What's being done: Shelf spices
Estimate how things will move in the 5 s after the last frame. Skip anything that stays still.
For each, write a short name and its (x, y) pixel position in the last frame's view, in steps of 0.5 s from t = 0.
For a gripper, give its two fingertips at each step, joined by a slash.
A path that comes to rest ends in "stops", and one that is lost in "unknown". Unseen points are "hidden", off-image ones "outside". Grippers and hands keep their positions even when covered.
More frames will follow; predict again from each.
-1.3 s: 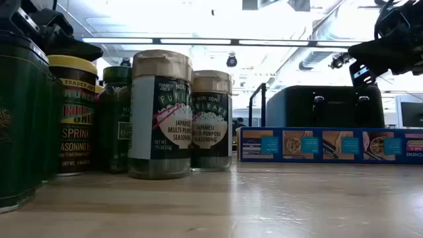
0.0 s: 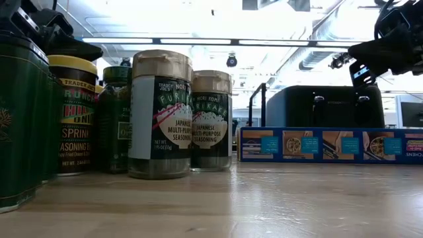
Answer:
robot's left gripper: (102, 53)/(101, 52) (102, 53)/(101, 52) (111, 57)/(110, 56) (113, 49)/(113, 49) (108, 30)/(108, 29) stops
robot's right gripper: (350, 52)/(349, 53) (349, 52)/(349, 53) outside outside outside (213, 22)/(213, 22) (209, 75)/(205, 79) (208, 111)/(199, 112) (204, 126)/(197, 125) (202, 125)/(198, 125) (216, 84)/(216, 84)

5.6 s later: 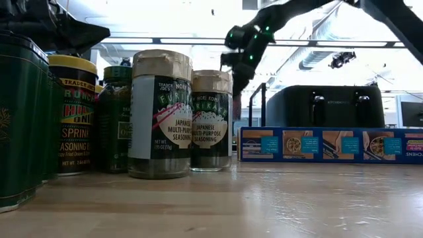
red spice tin: (232, 107) (236, 126) stops
robot's left gripper: (110, 32)/(110, 31) (110, 32)/(110, 31) (110, 32)/(110, 32) (110, 31)/(110, 31) (110, 31)/(110, 31) (110, 33)/(110, 32) (110, 33)/(109, 33) (112, 25)/(112, 24) (137, 38)/(137, 38) (142, 29)/(141, 27) (142, 23)/(138, 17)
robot's right gripper: (229, 101)/(229, 102) (233, 117)/(232, 116) (233, 117)/(232, 114) (229, 106)/(230, 104) (200, 74)/(200, 74) (213, 80)/(209, 84) (232, 41)/(239, 57) (238, 21)/(239, 47) (236, 26)/(239, 49) stops

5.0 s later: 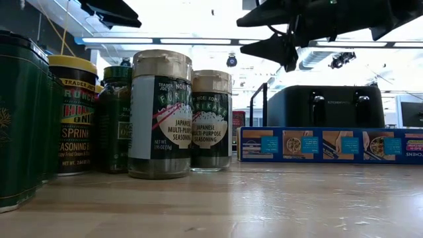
robot's left gripper: (142, 23)/(138, 17) (133, 23)/(125, 16) (118, 63)/(109, 58) (147, 102)/(127, 103) (149, 128)/(130, 131) (155, 124)/(144, 126) (202, 78)/(200, 78) (227, 110)/(226, 114) (236, 103)/(237, 107) (230, 93)/(230, 97) (215, 106)/(214, 106)
robot's right gripper: (237, 25)/(240, 50) (237, 30)/(239, 51) (238, 40)/(241, 59) (239, 38)/(241, 58) (241, 37)/(241, 60) (239, 36)/(241, 58) (257, 9)/(259, 33) (265, 27)/(268, 49) stops

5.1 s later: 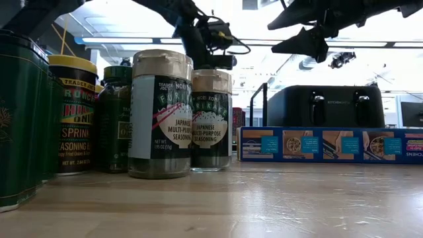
robot's left gripper: (214, 111)/(214, 111) (235, 117)/(235, 117) (242, 111)/(242, 111) (208, 111)/(208, 111) (223, 123)/(223, 123) (216, 120)/(216, 120) (219, 121)/(219, 121) (226, 125)/(226, 125) (223, 115)/(223, 115) (222, 127)/(222, 127) (230, 122)/(230, 122)
robot's right gripper: (267, 29)/(271, 50) (267, 30)/(271, 51) (267, 31)/(271, 51) (268, 31)/(271, 52) (268, 34)/(272, 54) (268, 34)/(272, 54) (268, 36)/(273, 56) (268, 37)/(273, 56) (269, 37)/(273, 56) stops

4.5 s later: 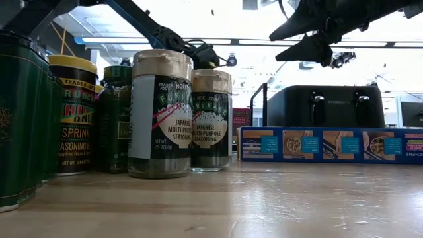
robot's left gripper: (222, 127)/(222, 127) (230, 122)/(230, 122) (225, 111)/(225, 111) (191, 53)/(191, 53) (117, 58)/(117, 58) outside (34, 132)/(21, 130) (80, 124)/(62, 122) (103, 115)/(93, 114) (112, 100)/(105, 97) (125, 105)/(121, 97)
robot's right gripper: (269, 40)/(274, 59) (269, 40)/(275, 59) (269, 40)/(275, 59) (266, 44)/(272, 62) (254, 43)/(260, 61) (252, 41)/(258, 59) (253, 46)/(259, 62) stops

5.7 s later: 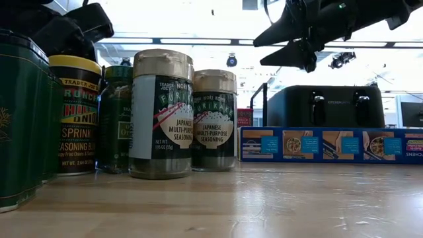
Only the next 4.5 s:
furikake seasoning jar: (213, 121) (213, 121) (213, 121) (213, 121) (215, 121) (224, 121) (229, 121) stops
robot's left gripper: (122, 113)/(119, 111) (115, 101)/(104, 99) (130, 111)/(112, 111) (140, 113)/(121, 111) (139, 110)/(127, 107) (151, 51)/(140, 42) (179, 14)/(177, 11) (166, 16)/(163, 13) (145, 22)/(141, 19) (144, 22)/(140, 19)

